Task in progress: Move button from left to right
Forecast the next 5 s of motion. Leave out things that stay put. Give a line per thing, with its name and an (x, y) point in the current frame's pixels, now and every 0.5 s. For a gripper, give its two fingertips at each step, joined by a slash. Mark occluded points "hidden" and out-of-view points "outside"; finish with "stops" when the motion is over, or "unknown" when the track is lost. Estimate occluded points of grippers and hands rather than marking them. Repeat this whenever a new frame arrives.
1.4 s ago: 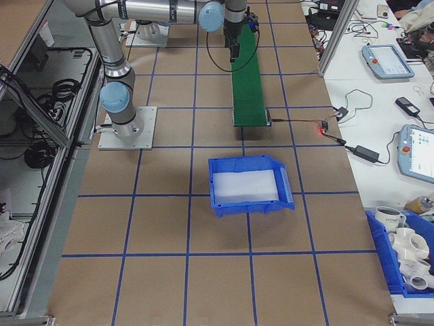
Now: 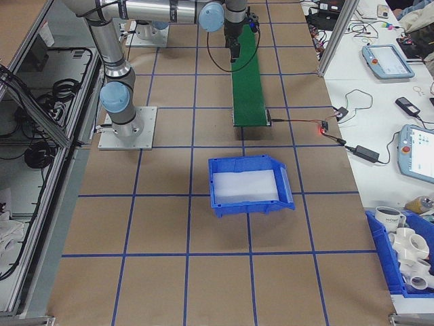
robot's left gripper: outside outside (243, 14)/(243, 14) (244, 23)/(244, 23) (244, 24)/(244, 24) (243, 25)/(243, 25) (243, 25)/(243, 25) (243, 24)/(242, 24) (246, 25)/(244, 26) (251, 22)/(241, 28) (250, 20)/(240, 27)
robot's right gripper: (229, 49)/(233, 62) (230, 48)/(234, 62) (231, 47)/(236, 61) (235, 47)/(239, 61) (235, 49)/(239, 63) (229, 54)/(233, 67) (232, 56)/(237, 69) (239, 55)/(243, 67) stops

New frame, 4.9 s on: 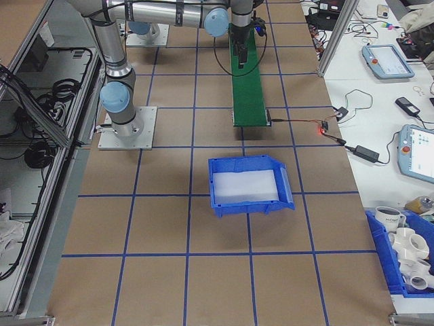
robot's left gripper: (250, 20)/(241, 27) (242, 14)/(232, 19) outside/(236, 6) outside outside outside outside outside outside outside outside
robot's right gripper: (236, 56)/(241, 68) (234, 57)/(239, 69) (233, 54)/(238, 67) (241, 59)/(248, 72) (243, 68)/(248, 81) (246, 79)/(248, 94) (249, 75)/(250, 91) (253, 70)/(254, 87) (255, 68)/(255, 85) (255, 69)/(255, 86) (250, 82)/(250, 91)

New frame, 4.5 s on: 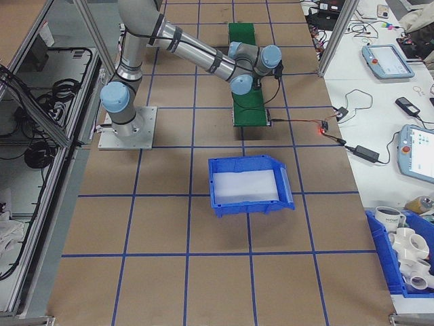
green push button with white body: hidden hidden hidden hidden hidden (265, 144) (261, 160) (257, 179) (253, 183) stops
robot's right gripper: (255, 68)/(255, 86) (250, 80)/(251, 92) (246, 95)/(246, 95) (248, 95)/(248, 95) (256, 101)/(256, 101) (261, 136)/(261, 136) (259, 168)/(259, 168) (251, 178)/(252, 181) (248, 178)/(249, 185) (247, 175)/(251, 194) (246, 175)/(250, 194)

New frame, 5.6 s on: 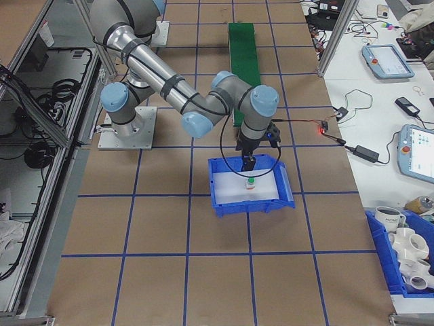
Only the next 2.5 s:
robot's right gripper: (239, 150)/(244, 170) (242, 101)/(244, 117) (239, 57)/(240, 70) (236, 49)/(238, 61) (239, 42)/(240, 55) (239, 45)/(240, 58)

